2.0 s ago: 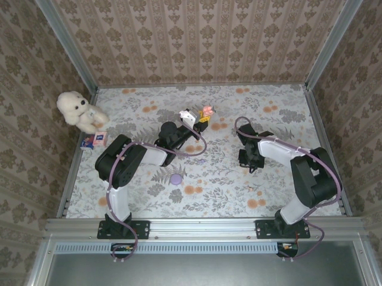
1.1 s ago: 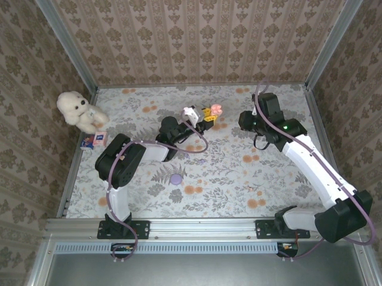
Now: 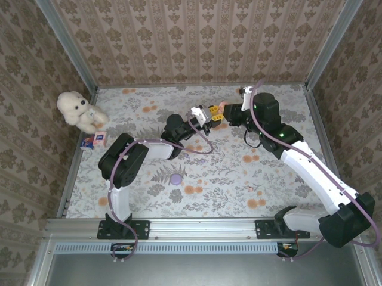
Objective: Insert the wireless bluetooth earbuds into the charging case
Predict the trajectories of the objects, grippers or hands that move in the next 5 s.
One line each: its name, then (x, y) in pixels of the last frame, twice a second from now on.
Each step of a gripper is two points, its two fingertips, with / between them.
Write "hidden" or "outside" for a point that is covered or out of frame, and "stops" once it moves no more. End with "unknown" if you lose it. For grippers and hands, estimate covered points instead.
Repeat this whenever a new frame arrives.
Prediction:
robot's right gripper: (224, 107)/(228, 107) (226, 106)/(229, 106) (225, 106)/(229, 106) (224, 106)/(227, 106) (222, 107)/(225, 107) (217, 109)/(228, 108) (224, 95)/(239, 98) (247, 139)/(260, 147) (243, 177)/(256, 184) (237, 188)/(249, 195) (238, 183)/(251, 190)

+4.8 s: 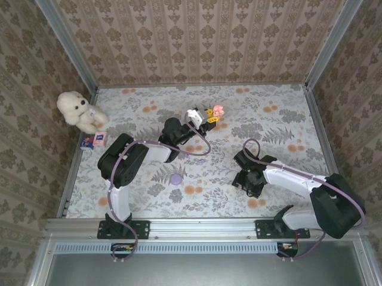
robot's right gripper: (238, 186)/(250, 193) (238, 175)/(250, 182) (240, 176)/(253, 180) (240, 177)/(253, 179) (239, 181)/(252, 185) (244, 181)/(255, 185) (243, 182)/(252, 184) stops

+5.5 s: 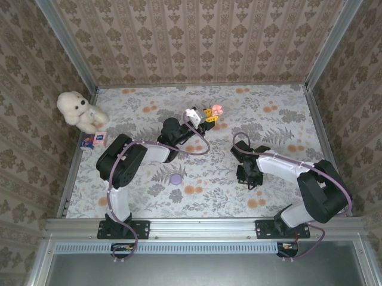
robot's right gripper: (244, 182)/(249, 183) (243, 180)/(247, 181) (239, 170)/(243, 172) (235, 168)/(243, 169) (237, 171)/(245, 172) (238, 171)/(243, 171) (238, 169)/(242, 169) (243, 169)/(246, 170) stops

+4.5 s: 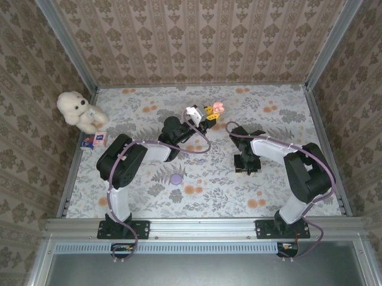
robot's right gripper: (241, 171)/(249, 171) (240, 171)/(247, 170) (242, 171)/(245, 170) (243, 167)/(245, 167) (242, 165)/(244, 166) (240, 168)/(243, 169) (238, 171)/(245, 171) (238, 171)/(244, 172) (238, 171)/(244, 171) (239, 170)/(242, 170) (240, 163)/(243, 163)

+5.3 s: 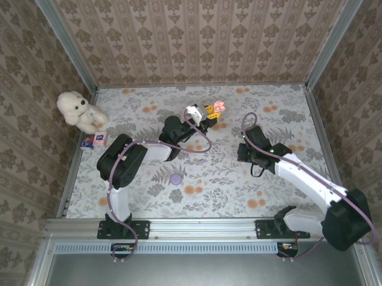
pink charging case: (218, 107) (223, 108) (227, 108) (230, 110) (232, 112) (233, 112) stops
first pink earbud: (218, 107) (222, 108) (226, 109) (229, 110) (231, 112) (232, 113) stops
robot's left gripper: (217, 110)/(219, 113) (219, 109)/(221, 112) (225, 110)/(227, 113) (228, 112)/(230, 115) (230, 114)/(232, 118) (232, 115)/(233, 118) stops
robot's right gripper: (243, 152)/(245, 152) (247, 123)/(250, 124) (241, 113)/(244, 113) (238, 110)/(241, 110) (238, 108)/(241, 109) (238, 108)/(241, 109) (239, 108)/(242, 109) (239, 107)/(241, 108) (239, 108)/(241, 109) (238, 109)/(241, 110) (238, 111)/(241, 112)

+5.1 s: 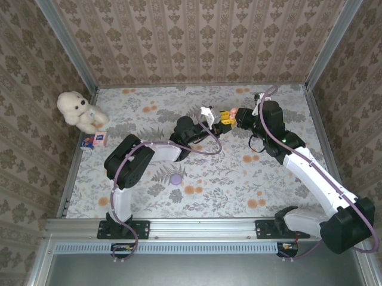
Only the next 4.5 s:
pink charging case: (235, 113) (235, 113) (235, 114) (235, 115) (233, 118) (225, 111) hidden hidden (218, 130) (218, 130)
robot's left gripper: (233, 116)/(235, 120) (233, 116)/(235, 119) (234, 115)/(235, 118) (233, 115)/(235, 119) (231, 117)/(232, 120) (223, 111)/(225, 114) (222, 119)/(224, 119) (216, 131)/(220, 130) (201, 129)/(211, 125) (160, 111)/(172, 106)
robot's right gripper: (238, 111)/(241, 112) (237, 112)/(239, 113) (234, 107)/(245, 110) (244, 94)/(252, 98) (235, 110)/(241, 111) (248, 126)/(256, 129) (247, 132)/(255, 136) (245, 134)/(254, 138) (235, 137)/(247, 142) (197, 159)/(211, 160)

